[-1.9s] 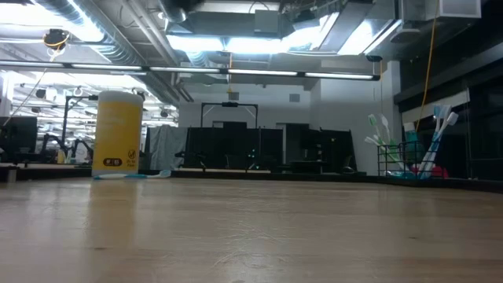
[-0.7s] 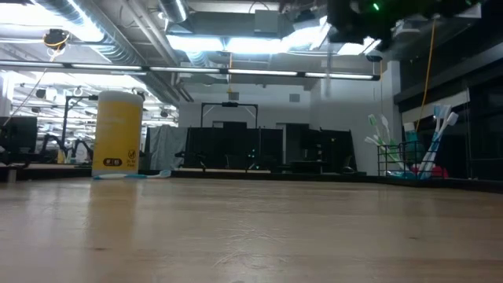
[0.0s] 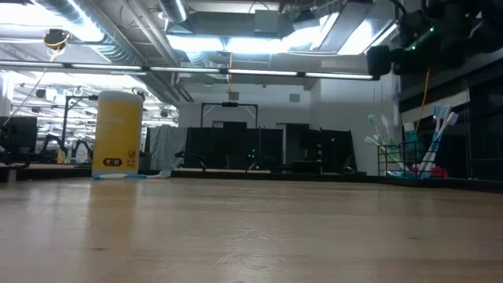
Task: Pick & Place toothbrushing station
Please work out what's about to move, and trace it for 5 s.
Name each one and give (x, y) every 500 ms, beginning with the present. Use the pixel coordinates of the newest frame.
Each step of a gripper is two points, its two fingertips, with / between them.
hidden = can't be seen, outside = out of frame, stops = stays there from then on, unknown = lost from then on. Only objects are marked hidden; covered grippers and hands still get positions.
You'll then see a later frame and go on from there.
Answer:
blue and white toothbrush: (396, 95) (409, 105) (412, 129) (415, 131) (414, 136) (409, 142) stops
robot's left gripper: outside outside outside outside outside outside outside (115, 100)/(129, 92) (170, 129)/(183, 127) (157, 137)/(163, 134) (161, 152)/(163, 150)
robot's right gripper: (394, 72)/(394, 72) (409, 80)/(409, 80) (409, 100)/(410, 100) (409, 99)/(421, 97) (404, 105)/(415, 104) (396, 132)/(406, 133) (345, 78)/(347, 89) outside outside outside outside

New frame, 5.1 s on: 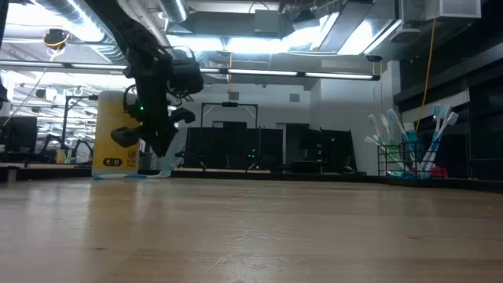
blue and white toothbrush: (132, 175) (132, 175) (149, 177) (166, 178) (186, 179) (210, 181) (229, 183) (229, 183) (235, 168) (269, 94) (296, 35)
robot's left gripper: (162, 154)/(164, 153) (162, 159)/(163, 158) (162, 169)/(162, 169) (172, 176)/(172, 176) (225, 168)/(225, 168) (267, 116)/(268, 115) (217, 156)/(214, 158) (212, 162)/(203, 163) (216, 180)/(208, 182) (223, 174)/(223, 173) (299, 18)/(299, 16)

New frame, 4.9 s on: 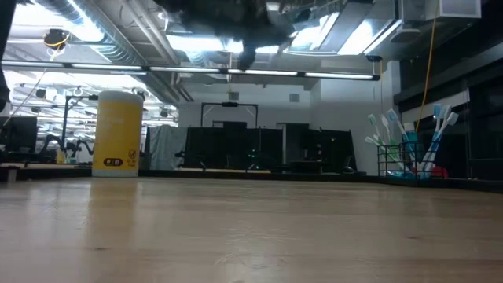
blue and white toothbrush: (296, 35) hidden hidden hidden hidden (381, 10) (418, 66) (425, 90) (420, 106) (416, 123) (415, 127)
robot's left gripper: (290, 42)/(290, 41) outside outside outside (263, 8)/outside outside (151, 33)/(164, 17) (157, 55)/(170, 40) (154, 52)/(165, 37) (153, 51)/(163, 35) (152, 48)/(162, 31)
robot's right gripper: outside outside outside outside outside outside (420, 41)/(421, 41) (421, 69)/(422, 69) (416, 87)/(418, 87) (407, 98)/(414, 100) (406, 92)/(419, 94)

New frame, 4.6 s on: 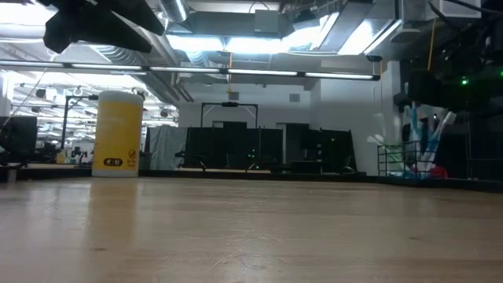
blue and white toothbrush: (415, 126) (415, 127) (415, 128) (416, 134) (417, 139) stops
robot's left gripper: (152, 49)/(163, 33) (152, 47)/(163, 31) (153, 47)/(164, 30) (154, 38)/(164, 21) (152, 39)/(163, 22) (193, 21)/(193, 6) (179, 60)/(179, 57) (166, 77)/(165, 75) (165, 80)/(165, 78) (159, 65)/(158, 62) (133, 85)/(130, 84)
robot's right gripper: (405, 98)/(416, 100) (409, 97)/(422, 98) (413, 105)/(424, 106) (408, 112)/(419, 116) (393, 104)/(400, 113) (395, 44)/(386, 58) (402, 49)/(391, 61) (395, 49)/(388, 58) (421, 63)/(406, 77) (390, 86)/(386, 91) (390, 86)/(386, 91)

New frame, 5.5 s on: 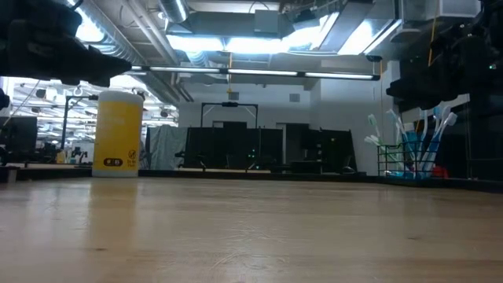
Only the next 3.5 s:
robot's right gripper: (390, 86)/(386, 91) (391, 85)/(387, 91) (405, 73)/(396, 82) stops

